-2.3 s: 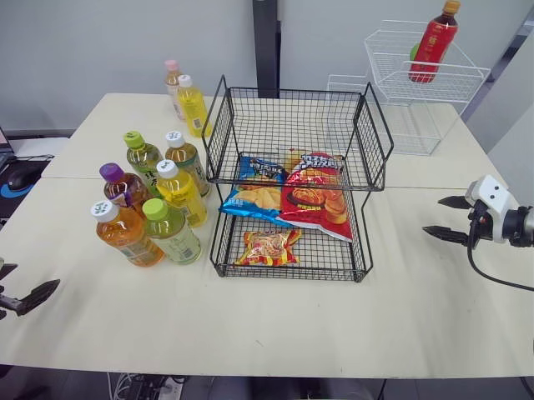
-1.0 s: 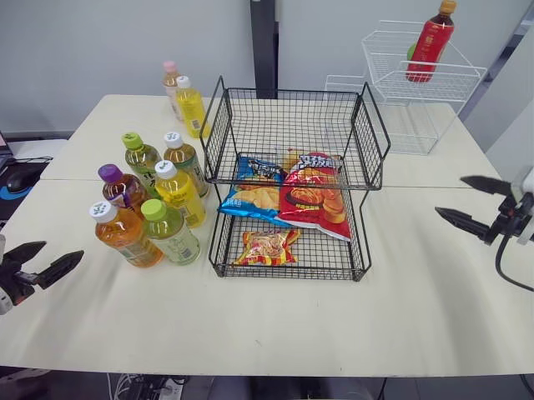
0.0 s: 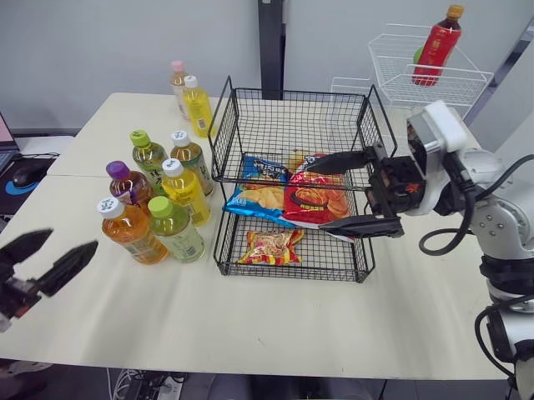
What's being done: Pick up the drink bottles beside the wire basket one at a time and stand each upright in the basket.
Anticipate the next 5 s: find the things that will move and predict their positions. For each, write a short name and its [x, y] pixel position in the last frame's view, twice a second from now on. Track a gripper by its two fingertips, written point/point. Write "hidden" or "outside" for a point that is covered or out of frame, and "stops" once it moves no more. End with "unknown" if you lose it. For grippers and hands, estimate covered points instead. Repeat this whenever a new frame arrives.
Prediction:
orange drink bottle with white cap: [134, 233] [132, 235] [129, 237] [127, 191] [122, 73] [256, 45] [332, 75] [343, 84] [343, 85] [340, 86] [335, 87]
left gripper: [53, 229]/[98, 242] [80, 209]/[125, 219] [100, 198]/[136, 204] [98, 151]/[120, 152] [75, 25]/[100, 25] [251, 0]/[271, 0] [342, 17]/[360, 29] [333, 23]/[353, 43] [308, 25]/[330, 50] [236, 44]/[262, 72] [104, 98]/[137, 122]
right gripper: [305, 168]/[318, 227] [304, 170]/[316, 227] [304, 169]/[315, 225] [317, 163]/[321, 217] [344, 154]/[337, 204] [370, 143]/[348, 186] [424, 144]/[390, 184] [433, 142]/[397, 181] [429, 139]/[392, 178] [399, 139]/[372, 185] [336, 153]/[330, 210]

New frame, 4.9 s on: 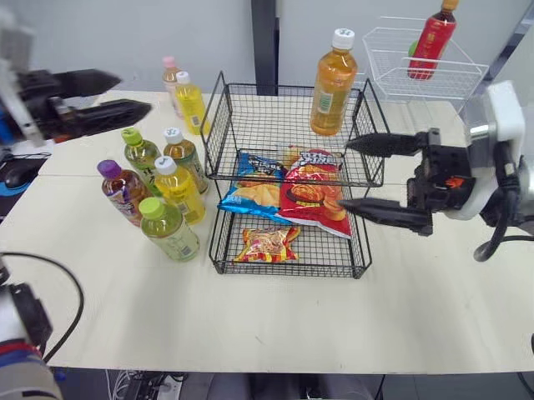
orange drink bottle with white cap: [334, 87] [339, 90] [341, 91] [340, 91] [344, 90] [350, 89] [347, 87] [345, 85] [345, 85] [338, 85] [339, 87]
tea bottle with purple cap: [127, 193] [133, 192] [136, 190] [136, 190] [141, 147] [148, 75] [230, 45] [296, 67] [305, 83] [299, 84] [301, 85]
green tea bottle with green cap: [146, 163] [153, 162] [155, 160] [154, 160] [157, 159] [160, 157] [156, 157] [154, 157] [153, 157] [145, 159] [147, 159]
pale green bottle with lime cap: [169, 231] [175, 227] [178, 226] [177, 226] [179, 225] [182, 224] [179, 225] [176, 227] stops
yellow drink bottle with white cap: [179, 192] [185, 190] [187, 189] [186, 189] [188, 188] [192, 187] [188, 188] [185, 188] stops
left gripper: [121, 79]/[153, 107] [38, 176]/[73, 185] [70, 168]/[110, 175] [106, 157]/[132, 163] [122, 109]/[141, 113] [127, 31]/[149, 32] [224, 0]/[244, 0] [299, 13]/[317, 22] [300, 16]/[324, 37] [204, 5]/[236, 36] [122, 55]/[157, 80]
right gripper: [345, 145]/[336, 202] [299, 184]/[303, 241] [292, 188]/[288, 240] [295, 182]/[284, 233] [314, 171]/[301, 221] [345, 157]/[328, 204] [366, 150]/[342, 195] [387, 143]/[355, 183] [399, 132]/[361, 170] [377, 128]/[343, 168] [341, 150]/[316, 195]

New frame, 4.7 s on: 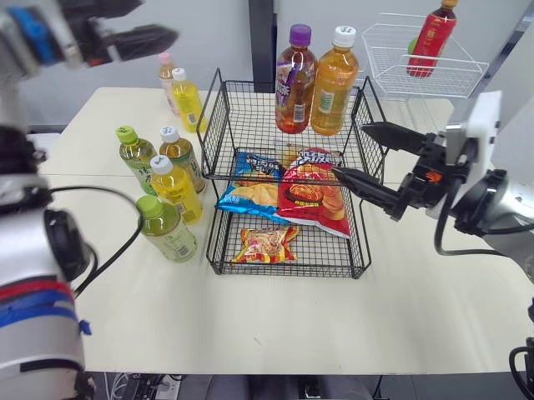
orange drink bottle with white cap: [334, 85] [343, 88] [347, 89] [344, 88] [344, 88] [348, 89] [348, 88] [344, 86] [344, 86] [342, 86] [339, 86]
tea bottle with purple cap: [295, 84] [305, 86] [309, 87] [306, 87] [306, 87] [310, 87] [309, 86] [306, 84] [305, 85] [303, 86] [300, 87]
green tea bottle with green cap: [140, 161] [152, 158] [157, 157] [154, 157] [154, 156] [142, 121] [191, 41] [249, 56] [264, 72] [265, 79] [261, 80]
pale green bottle with lime cap: [167, 230] [176, 226] [179, 224] [177, 225] [177, 225] [180, 224] [179, 225] [176, 226] [175, 227] stops
yellow drink bottle with white cap: [176, 192] [185, 189] [189, 187] [186, 188] [186, 188] [189, 187] [188, 187] [184, 188] stops
left gripper: [143, 0]/[179, 35] [107, 91]/[142, 111] [103, 135]/[137, 146] [134, 120]/[160, 128] [141, 119]/[155, 123] [128, 70]/[145, 78] [178, 9]/[196, 11] [249, 0]/[266, 3] [264, 9]/[283, 21] [229, 30]/[253, 51] [143, 67]/[171, 97]
right gripper: [361, 127]/[331, 169] [327, 165]/[306, 212] [307, 186]/[289, 235] [308, 181]/[286, 229] [309, 178]/[287, 225] [325, 168]/[301, 214] [339, 160]/[312, 204] [351, 150]/[320, 191] [365, 146]/[330, 184] [365, 150]/[335, 191] [344, 163]/[331, 216]

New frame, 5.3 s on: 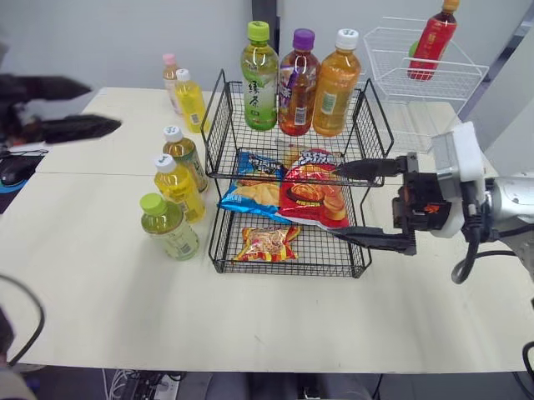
orange drink bottle with white cap: [336, 87] [346, 92] [342, 92] [344, 91] [346, 90] [347, 89] [347, 88] [347, 86] [347, 86] [344, 87] [342, 87]
tea bottle with purple cap: [298, 88] [310, 91] [306, 91] [308, 90] [309, 90] [310, 89] [310, 88] [310, 88] [310, 88] [306, 89] [303, 89]
green tea bottle with green cap: [259, 81] [273, 83] [270, 84] [271, 83] [272, 82] [274, 81] [272, 80] [270, 78] [270, 78] [267, 79] [266, 81]
pale green bottle with lime cap: [169, 228] [181, 224] [179, 225] [172, 207] [155, 173] [214, 95] [282, 93] [344, 110] [346, 110] [343, 110] [340, 110]
yellow drink bottle with white cap: [179, 190] [191, 188] [188, 189] [189, 188] [190, 188] [190, 188] [189, 188] [188, 188] stops
left gripper: [92, 88]/[122, 124] [139, 185]/[169, 208] [157, 182]/[197, 195] [156, 166]/[186, 177] [141, 126]/[163, 137] [194, 21]/[215, 34] [276, 23]/[296, 40] [359, 50]/[377, 71] [372, 39]/[393, 69] [290, 36]/[311, 70] [150, 71]/[180, 100]
right gripper: [331, 171]/[328, 231] [305, 186]/[311, 248] [300, 184]/[307, 245] [309, 173]/[309, 230] [323, 166]/[317, 218] [354, 164]/[338, 213] [376, 161]/[351, 205] [396, 158]/[361, 198] [420, 140]/[378, 178] [401, 146]/[367, 186] [343, 168]/[329, 221]

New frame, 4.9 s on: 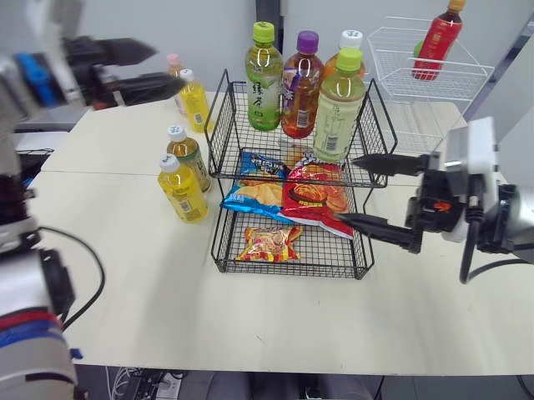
orange drink bottle with white cap: [340, 87] [348, 89] [348, 89] [348, 89] [348, 89] [360, 91] [363, 91] [350, 88] stops
tea bottle with purple cap: [301, 89] [311, 91] [311, 91] [311, 91] [311, 91] [324, 91] [326, 92] [313, 90] stops
green tea bottle with green cap: [264, 81] [274, 81] [274, 81] [274, 81] [274, 81] [286, 81] [289, 81] [275, 80] stops
pale green bottle with lime cap: [339, 110] [347, 112] [347, 112] [347, 112] [347, 112] [360, 113] [363, 114] [349, 112] stops
yellow drink bottle with white cap: [183, 190] [190, 188] [183, 166] [176, 144] [169, 122] [209, 79] [221, 62] [158, 67] [173, 165] [194, 200] [193, 208]
left gripper: [157, 51]/[187, 82] [123, 153]/[154, 173] [133, 124]/[161, 142] [143, 95]/[168, 111] [154, 66]/[175, 81] [219, 19]/[240, 23] [241, 0]/[262, 0] [159, 0]/[179, 0] [169, 112]/[187, 120] [188, 158]/[207, 165] [184, 169]/[211, 182]
right gripper: [350, 162]/[335, 215] [315, 192]/[305, 245] [326, 190]/[313, 243] [337, 189]/[321, 240] [348, 188]/[329, 238] [370, 183]/[344, 230] [382, 182]/[354, 227] [374, 171]/[349, 220] [322, 192]/[309, 249] [303, 202]/[293, 258] [300, 199]/[290, 256]

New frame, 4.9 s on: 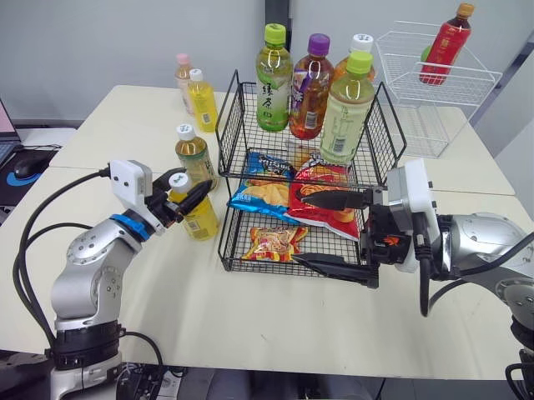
yellow drink bottle with white cap: [193, 208] [194, 207] [195, 208] [176, 177] [151, 110] [216, 111] [281, 112] [311, 110] stops
left gripper: [186, 168]/[212, 180] [180, 167]/[212, 184] [186, 167]/[211, 181] [170, 131]/[187, 141] [143, 48]/[165, 63] [217, 48]/[238, 64] [291, 48]/[310, 65] [324, 46]/[342, 67] [287, 43]/[303, 70] [198, 60]/[215, 85] [138, 111]/[166, 130]
right gripper: [300, 199]/[290, 256] [300, 199]/[290, 256] [299, 197]/[290, 253] [317, 191]/[304, 244] [351, 179]/[334, 229] [364, 172]/[341, 220] [376, 166]/[348, 210] [385, 160]/[353, 202] [385, 154]/[352, 197] [368, 158]/[340, 208] [321, 202]/[306, 258]

